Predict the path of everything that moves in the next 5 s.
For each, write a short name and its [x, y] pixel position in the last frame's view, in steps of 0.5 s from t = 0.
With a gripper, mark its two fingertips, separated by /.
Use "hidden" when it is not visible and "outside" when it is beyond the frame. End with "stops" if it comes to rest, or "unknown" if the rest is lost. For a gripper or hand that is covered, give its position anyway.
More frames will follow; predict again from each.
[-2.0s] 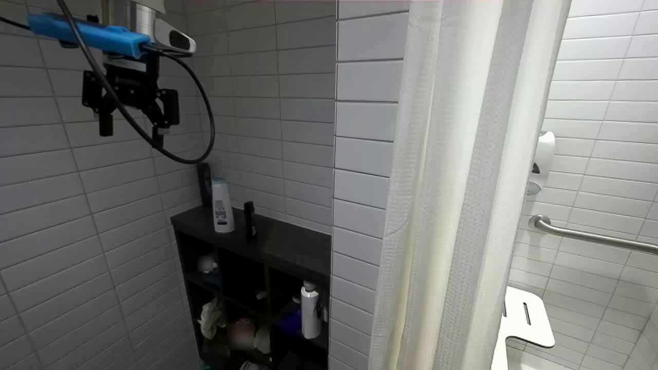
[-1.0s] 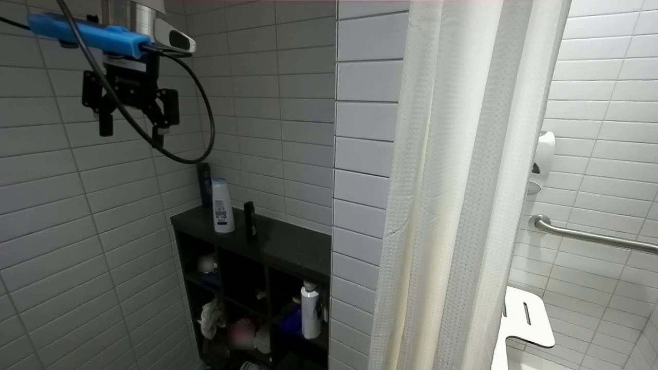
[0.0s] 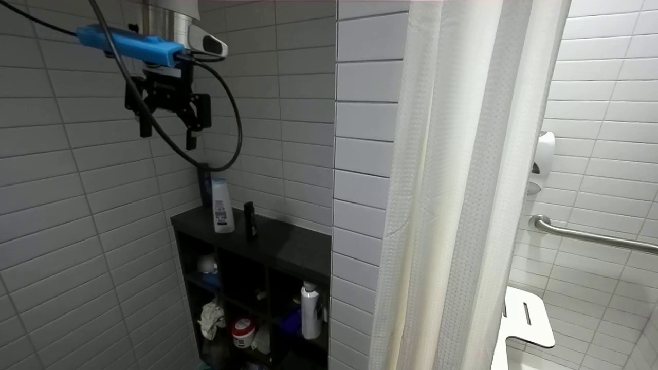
gripper: [192, 152]/[151, 141] [218, 148]/[180, 137] [239, 145]/[200, 136] [253, 155]/[214, 147] [247, 157]/[207, 150] [182, 168]/[132, 154] [178, 176]/[128, 160] [217, 166]/[173, 150] [249, 138]/[207, 127] [265, 143]/[224, 132] [282, 166]/[244, 157]

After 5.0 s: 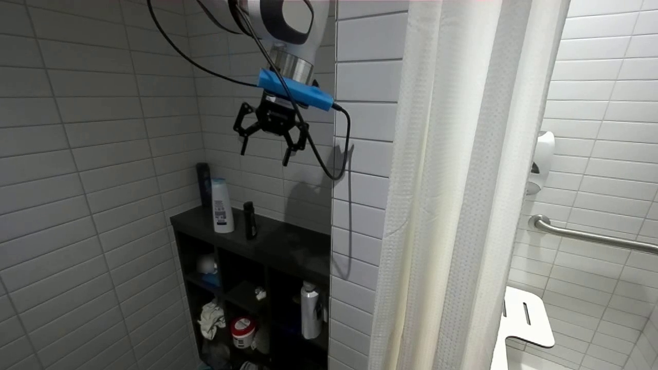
gripper: [282, 166]/[244, 157] [271, 156]/[233, 153] [215, 142]/[177, 141] [203, 142]/[168, 138] [202, 143]/[168, 139] [210, 144]/[178, 142] [225, 141]/[203, 142] [228, 138]/[217, 140] [228, 137]/[226, 140] [228, 132]/[229, 136] [233, 130]/[236, 132]

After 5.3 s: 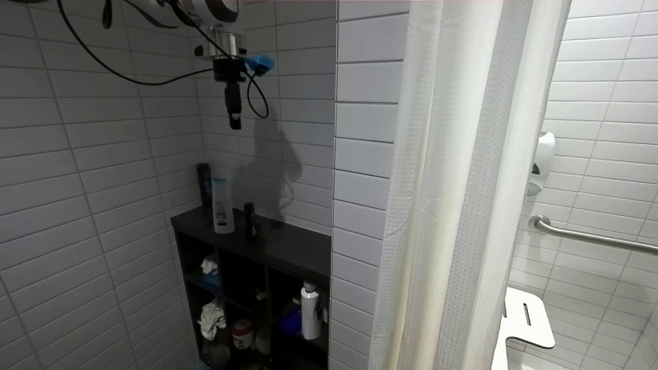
gripper: [235, 130]/[238, 131] [234, 128]/[238, 131] [220, 122]/[230, 124] [214, 130]/[227, 131] [212, 140]/[229, 142] [202, 147]/[222, 148] [204, 146]/[227, 144] [218, 148]/[241, 147] [217, 149]/[240, 148] [205, 147]/[230, 145] [197, 147]/[226, 145]

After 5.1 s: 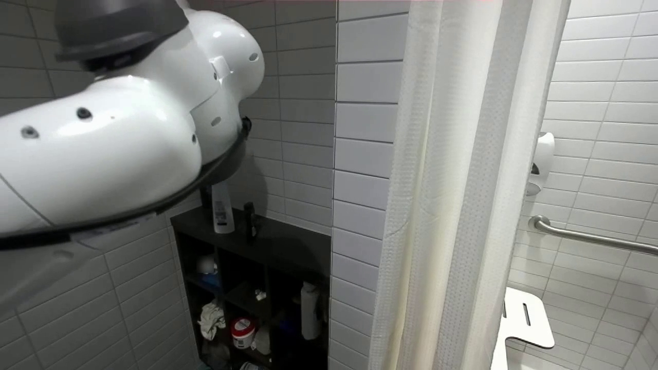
gripper: [196, 149]/[225, 146] [182, 161]/[214, 159] [181, 164]/[213, 162] [181, 164]/[213, 162] [183, 167]/[214, 164] [171, 160]/[200, 157] [185, 158]/[212, 158] [186, 147]/[209, 152] [181, 143]/[199, 151] [183, 146]/[190, 156] [190, 153]/[186, 161]

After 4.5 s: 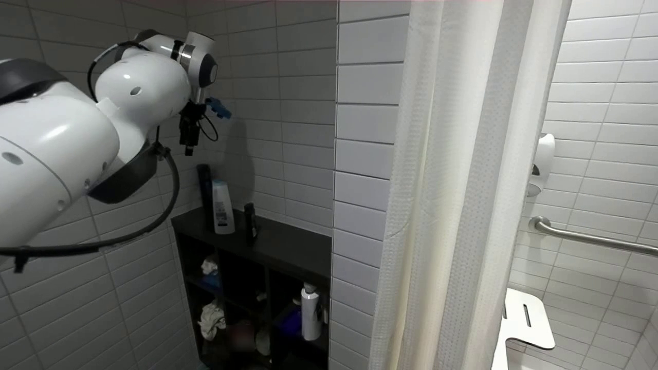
gripper: [183, 146]/[189, 156] [191, 153]/[186, 161] [190, 158]/[181, 163] [189, 158]/[180, 163] [199, 165]/[190, 169] [207, 169]/[197, 173] [214, 168]/[206, 172] [222, 162]/[218, 168] [215, 157]/[217, 166] [208, 157]/[208, 167] [209, 160]/[205, 169]

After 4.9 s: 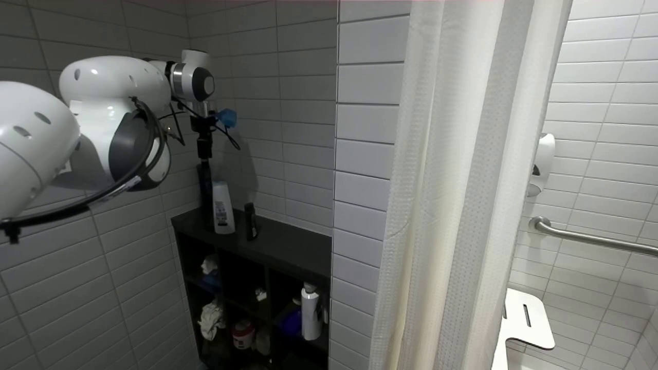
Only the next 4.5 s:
gripper: [209, 159]/[206, 168] [208, 164]/[203, 172] [207, 167]/[200, 174] [206, 167]/[199, 173] [209, 176]/[201, 183] [224, 179]/[216, 186] [226, 179]/[218, 186] [227, 178]/[219, 186] [225, 177]/[217, 185] [224, 180]/[224, 188]

